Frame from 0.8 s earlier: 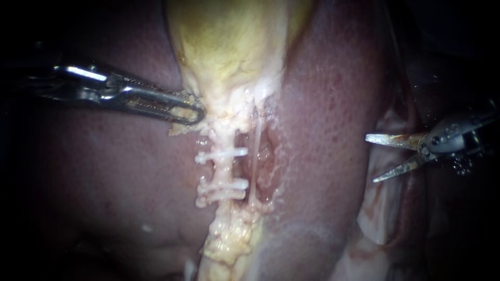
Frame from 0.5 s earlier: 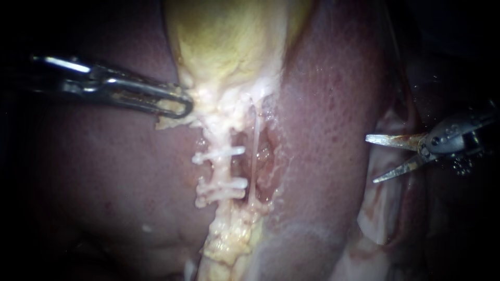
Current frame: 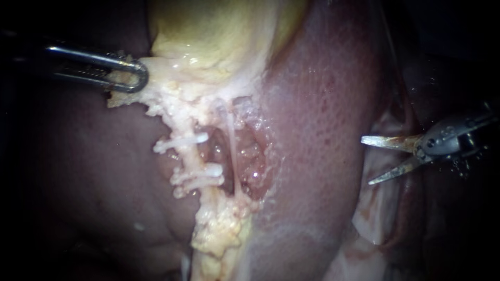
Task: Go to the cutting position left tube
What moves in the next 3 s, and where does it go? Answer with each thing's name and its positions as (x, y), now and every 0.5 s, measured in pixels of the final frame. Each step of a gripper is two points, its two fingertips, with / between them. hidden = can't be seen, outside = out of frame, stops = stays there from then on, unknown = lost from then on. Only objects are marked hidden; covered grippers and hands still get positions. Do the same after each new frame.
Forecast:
right gripper: (362, 140)/(368, 183) (296, 152)/(299, 197) (241, 158)/(241, 201) (223, 149)/(224, 189) (210, 153)/(211, 192) (196, 151)/(187, 187) (173, 154)/(155, 183)

